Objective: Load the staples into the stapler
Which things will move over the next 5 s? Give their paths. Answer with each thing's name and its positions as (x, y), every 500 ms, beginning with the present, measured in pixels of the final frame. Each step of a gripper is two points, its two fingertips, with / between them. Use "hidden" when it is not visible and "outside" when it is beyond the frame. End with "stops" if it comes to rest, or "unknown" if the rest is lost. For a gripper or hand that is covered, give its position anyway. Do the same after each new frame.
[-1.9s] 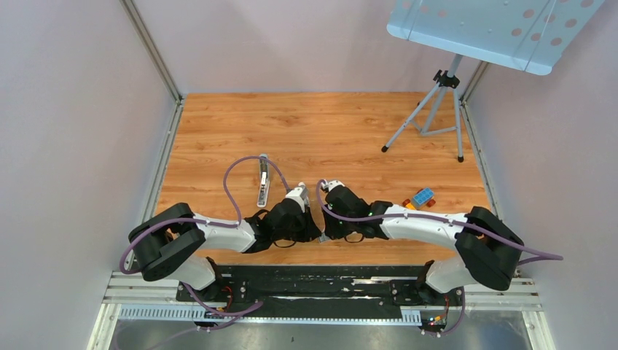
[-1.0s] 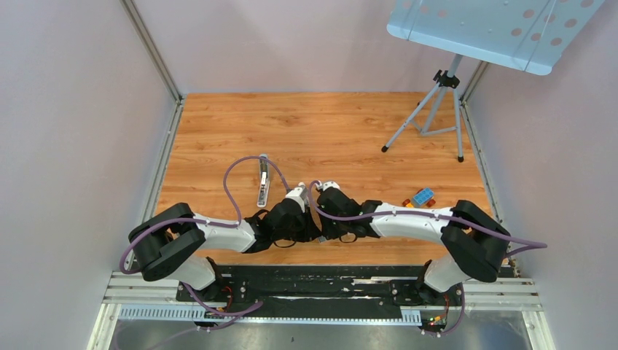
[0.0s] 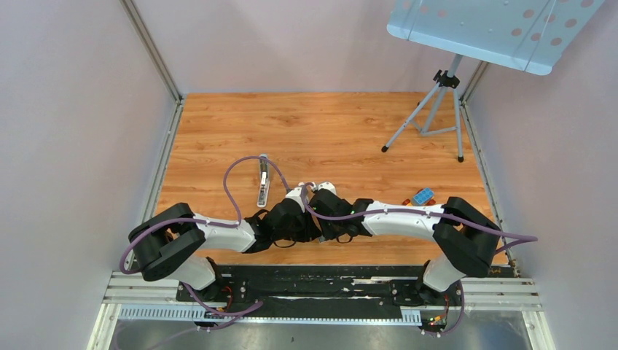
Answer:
robot's left gripper: (318, 232)/(321, 233) (316, 232)/(320, 233) (302, 215)/(310, 215) (275, 202)/(283, 202) (244, 198)/(271, 200) (234, 195)/(262, 201) stops
robot's right gripper: (323, 234)/(327, 232) (324, 234)/(327, 232) (324, 229)/(327, 228) (314, 213)/(317, 211) (303, 204)/(307, 203) stops

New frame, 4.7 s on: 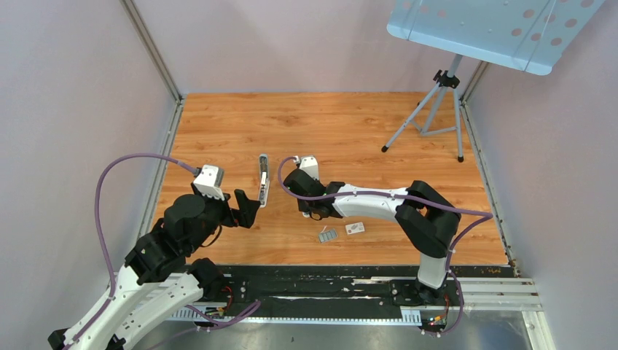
robot's left gripper: (231, 195)/(259, 201) (230, 195)/(258, 200) (230, 195)/(258, 200) (230, 194)/(258, 200) (232, 196)/(260, 199) (236, 198)/(263, 201) (236, 197)/(264, 201) (254, 200)/(276, 201) (276, 187)/(287, 185) (285, 186)/(294, 184) (288, 186)/(298, 184)
robot's right gripper: (303, 201)/(306, 200) (303, 201)/(306, 201) (304, 203)/(307, 202) (303, 203)/(309, 202) (302, 192)/(313, 190) (302, 196)/(312, 194) (306, 202)/(315, 200) (304, 201)/(313, 198) (305, 205)/(314, 203) stops

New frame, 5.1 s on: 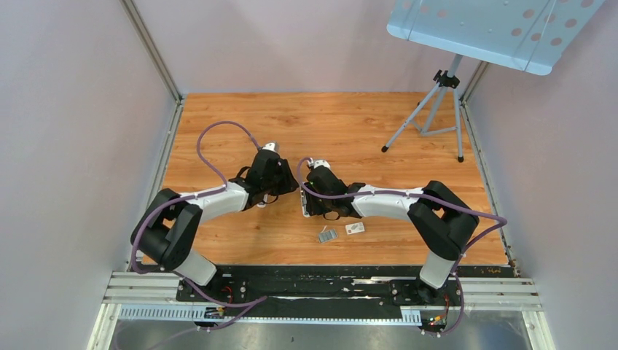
robot's left gripper: (288, 186)/(297, 184) (295, 182)/(304, 179) (301, 185)/(308, 184) (302, 189)/(309, 187) (304, 188)/(310, 187) (305, 191)/(310, 190) (297, 194)/(303, 193) (293, 197)/(299, 196) (293, 204)/(299, 203) (294, 205)/(299, 204) (292, 194)/(298, 194)

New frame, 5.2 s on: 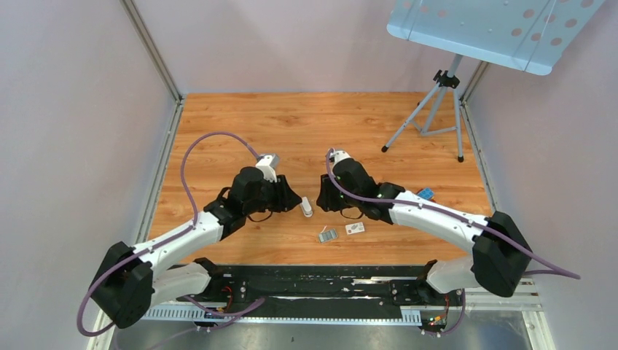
robot's left gripper: (295, 199)/(301, 199) (301, 227)/(306, 228) (312, 236)/(314, 236) (317, 234)/(317, 234) (316, 239)/(316, 239) (320, 239)/(320, 239) stops
robot's right gripper: (318, 202)/(324, 201) (329, 225)/(334, 223) (331, 231)/(339, 228) (330, 231)/(336, 228) (318, 233)/(324, 231) (317, 238)/(324, 235) (317, 239)/(323, 237) (315, 235)/(322, 233) (323, 233)/(329, 231) stops

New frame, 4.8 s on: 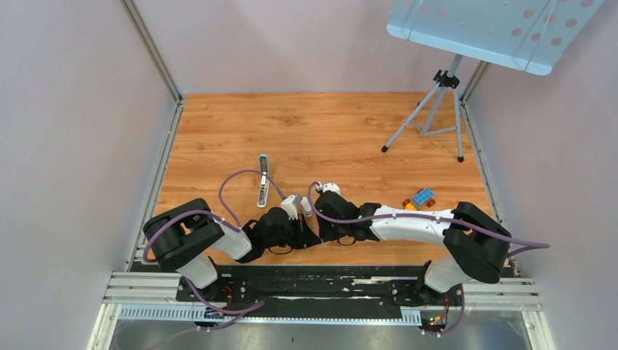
robot's left gripper: (321, 240)/(321, 240) (322, 239)/(322, 239) (322, 239)/(322, 239) (322, 239)/(322, 239) (322, 239)/(322, 239) (321, 239)/(321, 239) (316, 232)/(316, 232) (284, 214)/(290, 213) (247, 206)/(272, 201) (241, 208)/(267, 203) (256, 219)/(277, 219)
robot's right gripper: (320, 235)/(326, 233) (322, 235)/(327, 233) (322, 235)/(328, 233) (323, 233)/(328, 231) (323, 235)/(329, 232) (325, 235)/(328, 234) (325, 234)/(328, 233) (327, 234)/(330, 233) (311, 223)/(314, 222) (289, 234)/(294, 234) (293, 226)/(306, 224)

